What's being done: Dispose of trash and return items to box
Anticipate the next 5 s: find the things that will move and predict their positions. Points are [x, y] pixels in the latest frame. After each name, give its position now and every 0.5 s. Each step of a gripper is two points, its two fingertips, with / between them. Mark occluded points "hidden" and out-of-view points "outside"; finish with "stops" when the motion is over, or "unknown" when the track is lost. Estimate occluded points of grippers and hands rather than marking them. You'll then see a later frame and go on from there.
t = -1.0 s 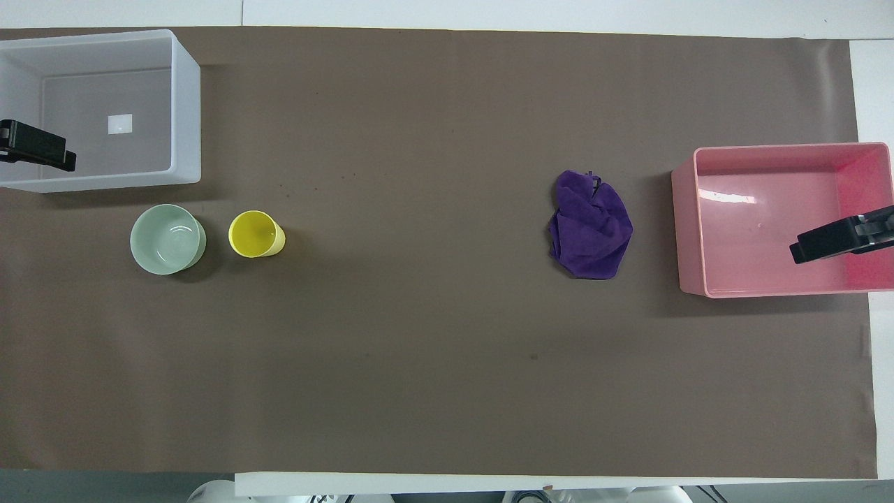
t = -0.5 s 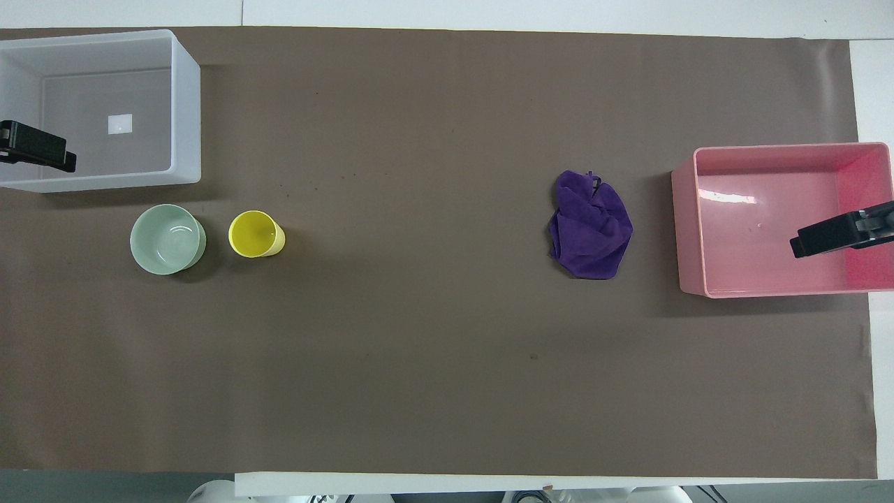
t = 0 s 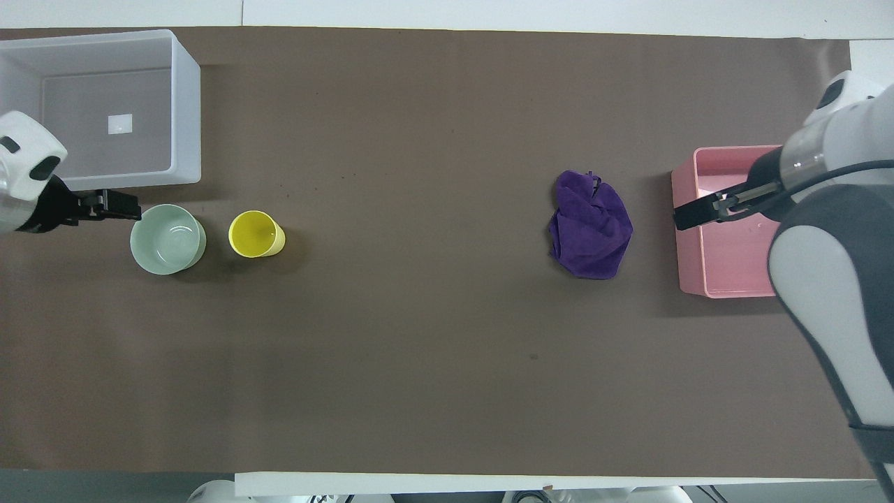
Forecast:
pale green bowl: [168, 239] [168, 239] [180, 246] [130, 204] [112, 125] [134, 116] stops
yellow cup: [257, 233] [257, 233] [257, 233] [257, 233] [257, 233] [257, 233] [257, 233] [257, 233] [257, 233] [252, 219] [234, 171]
purple cloth: [591, 226] [591, 226] [589, 226] [595, 218] [674, 200] [800, 220] [770, 237] [749, 242] stops
robot's left gripper: [130, 214]/[70, 219] [169, 251]/[125, 257] [152, 250]/[148, 251] [98, 226]/[96, 227] [65, 130]/[63, 131] [96, 118]/[90, 120] [86, 104]/[31, 120] [214, 205]/[159, 219] [238, 241]/[190, 254] [227, 238]/[223, 239] [208, 189]/[207, 189]
robot's right gripper: [736, 203]/[676, 220] [634, 205]/[585, 221] [608, 216]/[576, 228] [602, 208]/[600, 209] [692, 184]/[690, 184] [832, 204]/[830, 204] [806, 229]/[800, 229] [804, 223]/[764, 228] [807, 205]/[746, 213] [865, 211]/[795, 221] [866, 216]/[793, 230]

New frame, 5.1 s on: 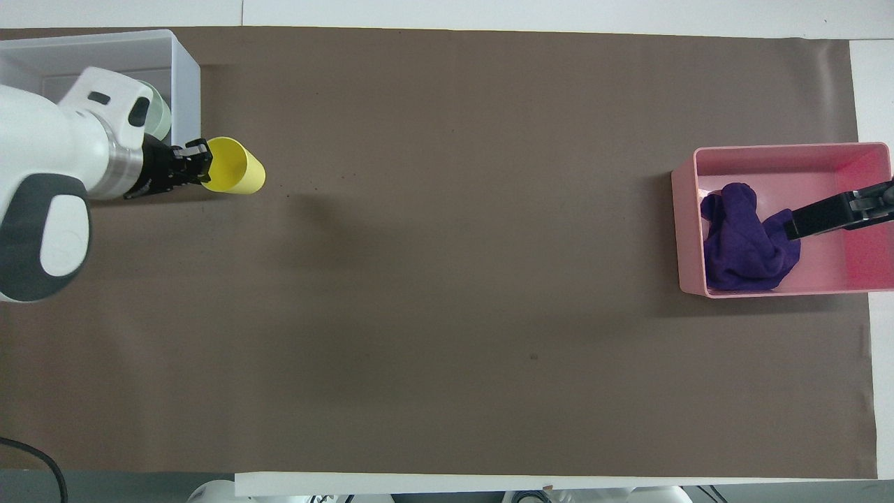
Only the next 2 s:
yellow cup: [232, 166] [125, 109] [103, 105] [119, 115] [119, 116]
robot's left gripper: [200, 178]/[199, 178] [83, 112]/[82, 113] [63, 108]/[62, 108] [94, 108]/[74, 113] [87, 151]/[19, 161]

